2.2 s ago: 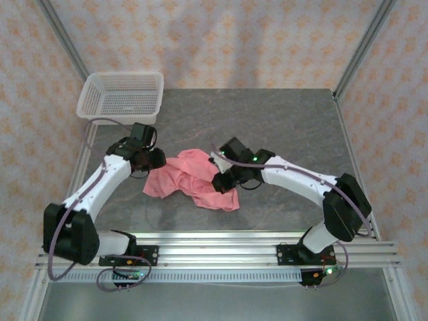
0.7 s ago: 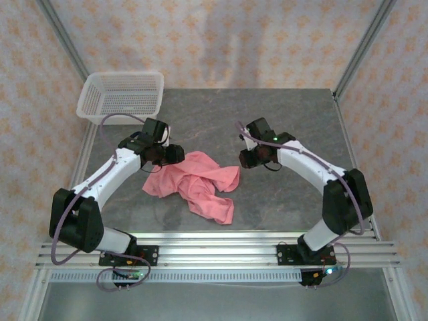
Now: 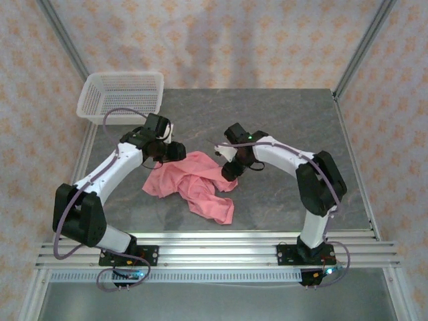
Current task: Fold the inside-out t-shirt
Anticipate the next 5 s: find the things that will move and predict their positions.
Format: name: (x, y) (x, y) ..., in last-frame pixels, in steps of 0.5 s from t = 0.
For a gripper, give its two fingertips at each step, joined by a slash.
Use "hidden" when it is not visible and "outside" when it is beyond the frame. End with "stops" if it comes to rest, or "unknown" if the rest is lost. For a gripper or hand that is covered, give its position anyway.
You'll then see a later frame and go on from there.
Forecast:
robot's left gripper: (175, 156)/(183, 155) (176, 157)/(185, 156) (177, 157)/(185, 156) (177, 158)/(185, 156) (204, 165)/(209, 173) (215, 164)/(219, 170) (213, 167)/(215, 174) (216, 169)/(219, 174) (220, 165)/(220, 165) (220, 164)/(220, 164) (223, 162)/(223, 162)
robot's right gripper: (227, 177)/(234, 169) (228, 178)/(234, 171) (230, 174)/(230, 174) (234, 165)/(234, 165) (232, 170)/(232, 170) (233, 175)/(233, 175) (234, 175)/(234, 175) (235, 175)/(235, 175) (234, 176)/(235, 175) (231, 173)/(244, 168) (225, 176)/(244, 171)

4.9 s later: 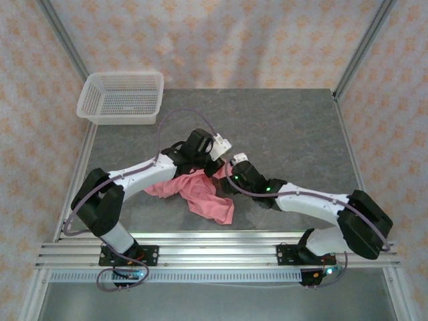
pink t-shirt: (194, 185) (194, 185) (194, 185) (198, 182) (204, 162) (217, 124) (227, 143) (237, 158) (245, 160) (246, 160) (237, 123)
robot's left gripper: (223, 161)/(223, 161) (220, 159)/(220, 159) (220, 158)/(220, 158) (194, 151)/(207, 157) (186, 193)/(200, 190) (192, 119)/(193, 119) (187, 123)/(189, 124) (160, 154)/(170, 154) (185, 180)/(197, 178) (198, 177)/(202, 174) (181, 134)/(181, 134)
robot's right gripper: (224, 178)/(242, 172) (214, 176)/(232, 172) (230, 168)/(233, 167) (229, 165)/(229, 165) (226, 143)/(226, 143) (262, 92)/(262, 92) (310, 66)/(310, 66) (291, 116)/(291, 116) (283, 116)/(283, 116) (283, 116)/(283, 116) (293, 88)/(293, 88)

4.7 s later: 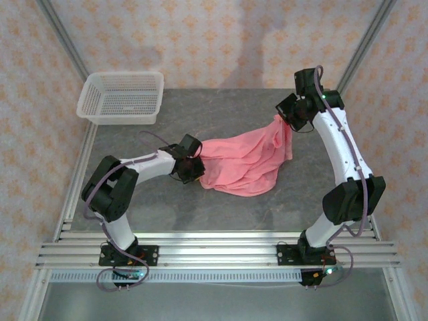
pink t-shirt: (246, 160) (231, 98) (219, 80) (224, 85) (229, 89) (246, 44) (225, 130) (230, 145) (233, 156) stops
robot's left gripper: (200, 175)/(200, 175) (130, 56)/(130, 56) (113, 50)/(113, 50) (96, 45)/(96, 45) (129, 17)/(129, 17) (140, 29)/(140, 29) (175, 155)/(175, 155) (169, 166)/(169, 166) (153, 184)/(164, 178) (178, 122)/(178, 122) (181, 124)/(181, 124)
robot's right gripper: (283, 116)/(283, 116) (315, 44)/(315, 44) (343, 1)/(343, 1) outside outside outside (274, 149)/(274, 149) (288, 164)/(288, 164) (301, 162)/(309, 175) (277, 127)/(277, 127) (277, 127)/(277, 127)

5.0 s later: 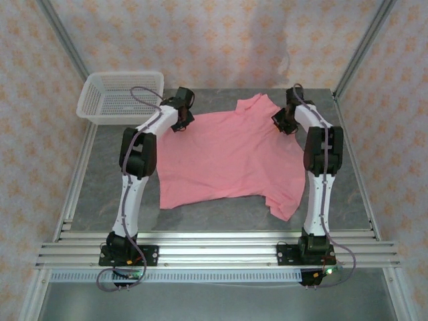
pink t-shirt: (233, 156) (238, 150) (238, 150) (238, 150) (238, 150) (238, 150) (239, 149) (240, 148) (241, 146) (242, 142) (242, 141)
robot's left gripper: (181, 124)/(181, 124) (196, 111)/(199, 109) (177, 100)/(189, 93) (162, 145)/(178, 138) (150, 187)/(161, 180) (155, 197)/(163, 191) (161, 194)/(161, 194) (157, 197)/(157, 197) (161, 162)/(161, 162) (166, 145)/(166, 145) (164, 143)/(164, 143)
robot's right gripper: (277, 127)/(277, 127) (288, 129)/(289, 131) (314, 162)/(321, 172) (301, 183)/(306, 190) (306, 179)/(306, 179) (301, 184)/(301, 184) (303, 186)/(303, 186) (306, 195)/(306, 195) (310, 168)/(310, 168) (309, 155)/(309, 155) (305, 149)/(305, 149)

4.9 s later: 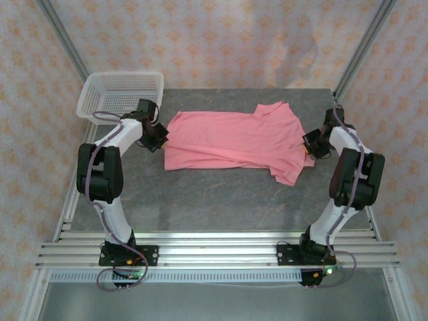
pink t-shirt: (242, 141) (242, 141) (242, 141) (241, 140) (240, 139) (239, 139) (239, 139) (238, 140) (237, 145) (236, 156) (235, 167)
robot's left gripper: (164, 143)/(164, 143) (162, 146)/(168, 141) (175, 141)/(184, 137) (182, 151)/(191, 148) (180, 153)/(190, 150) (173, 161)/(183, 157) (161, 172)/(173, 165) (169, 167)/(174, 161) (161, 178)/(161, 178) (150, 188)/(161, 178) (157, 154)/(168, 146)
robot's right gripper: (306, 149)/(306, 149) (303, 147)/(306, 153) (295, 175)/(300, 182) (292, 179)/(292, 179) (287, 127)/(287, 127) (286, 116)/(290, 123) (303, 158)/(307, 165) (303, 161)/(303, 161) (306, 173)/(306, 173) (307, 170)/(312, 178) (285, 121)/(292, 124)

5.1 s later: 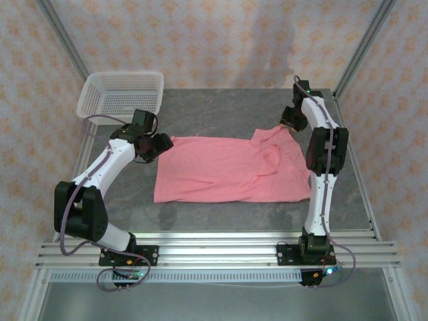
robot's left gripper: (157, 154)/(169, 146) (158, 149)/(171, 142) (160, 148)/(173, 142) (161, 148)/(173, 141) (161, 149)/(173, 142) (167, 144)/(177, 138) (168, 131)/(177, 127) (172, 138)/(177, 136) (171, 142)/(171, 142) (164, 138)/(164, 138) (169, 131)/(177, 130)
robot's right gripper: (284, 124)/(291, 128) (283, 133)/(292, 136) (285, 134)/(288, 135) (283, 122)/(291, 125) (290, 130)/(300, 132) (289, 132)/(292, 133) (287, 129)/(287, 129) (290, 125)/(290, 125) (291, 125)/(291, 125) stops

